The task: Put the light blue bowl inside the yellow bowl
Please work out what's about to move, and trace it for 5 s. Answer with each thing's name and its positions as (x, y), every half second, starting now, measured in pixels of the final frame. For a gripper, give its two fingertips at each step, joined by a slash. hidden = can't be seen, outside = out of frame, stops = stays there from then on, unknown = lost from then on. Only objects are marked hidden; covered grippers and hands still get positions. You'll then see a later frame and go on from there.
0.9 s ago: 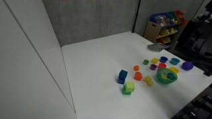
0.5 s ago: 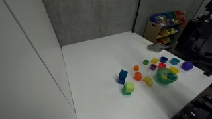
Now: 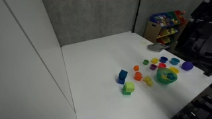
gripper: (199, 29)/(189, 27) (186, 35)/(176, 35) (181, 41)/(172, 41) (180, 46)/(171, 47) (178, 48)/(171, 50) (178, 51)/(170, 53) (181, 54)/(174, 57) (184, 57)/(176, 60) (179, 60)/(173, 63) (176, 62)/(171, 65) (175, 63)/(173, 65)

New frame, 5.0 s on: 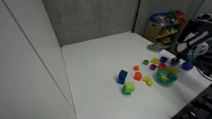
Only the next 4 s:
light blue bowl: (175, 61) (176, 59) (177, 60) (177, 64) (176, 67) (175, 69) (174, 71) stops
gripper: (175, 63)/(173, 65) (175, 60)/(174, 60) (176, 61)/(175, 61) (175, 65)/(175, 65) (175, 68)/(175, 69) (176, 69)/(175, 70) (178, 68)/(175, 70) (178, 64)/(173, 69) (179, 57)/(172, 61)

